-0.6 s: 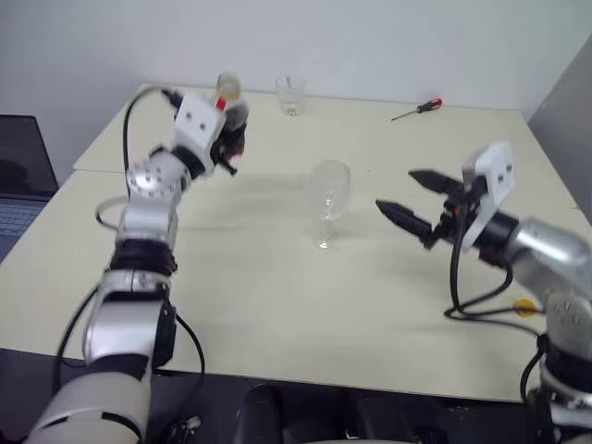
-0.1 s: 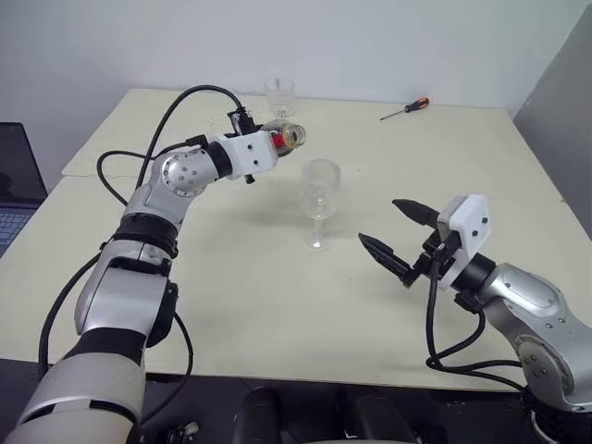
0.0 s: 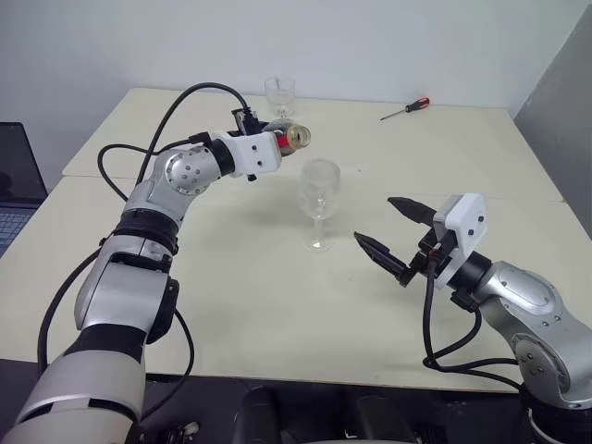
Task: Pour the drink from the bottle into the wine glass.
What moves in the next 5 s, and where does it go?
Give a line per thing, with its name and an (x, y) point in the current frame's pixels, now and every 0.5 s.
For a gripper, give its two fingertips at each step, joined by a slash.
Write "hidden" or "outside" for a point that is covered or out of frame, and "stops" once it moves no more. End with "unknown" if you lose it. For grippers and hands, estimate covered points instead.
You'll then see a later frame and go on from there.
plastic drink bottle: (274, 139) (278, 135) (282, 132) (285, 130) (285, 130) (286, 129) (287, 128) (270, 138) (242, 154) (213, 171) (210, 182)
left gripper: (260, 121)/(278, 150) (273, 117)/(277, 146) (286, 113)/(276, 143) (293, 111)/(276, 141) (293, 111)/(277, 141) (295, 111)/(278, 139) (297, 110)/(279, 137) (274, 123)/(267, 144) (237, 143)/(247, 157) (199, 164)/(227, 170) (191, 174)/(225, 180)
right gripper: (354, 232)/(388, 199) (356, 230)/(390, 196) (358, 227)/(393, 194) (360, 225)/(396, 192) (364, 223)/(399, 191) (364, 223)/(399, 191) (364, 223)/(399, 191) (359, 218)/(393, 184) (352, 210)/(384, 173) (345, 202)/(375, 162) (343, 203)/(371, 162)

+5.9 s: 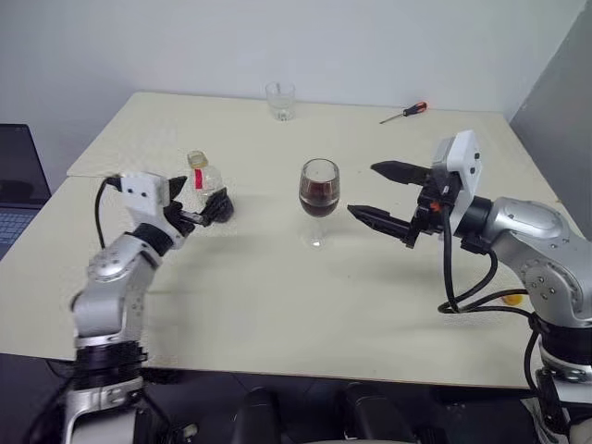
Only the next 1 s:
plastic drink bottle: (211, 188) (208, 189) (192, 193)
left gripper: (186, 177)/(226, 189) (200, 179)/(234, 203) (219, 191)/(247, 216)
right gripper: (348, 206)/(371, 166) (387, 189)/(413, 160) (396, 196)/(425, 167)

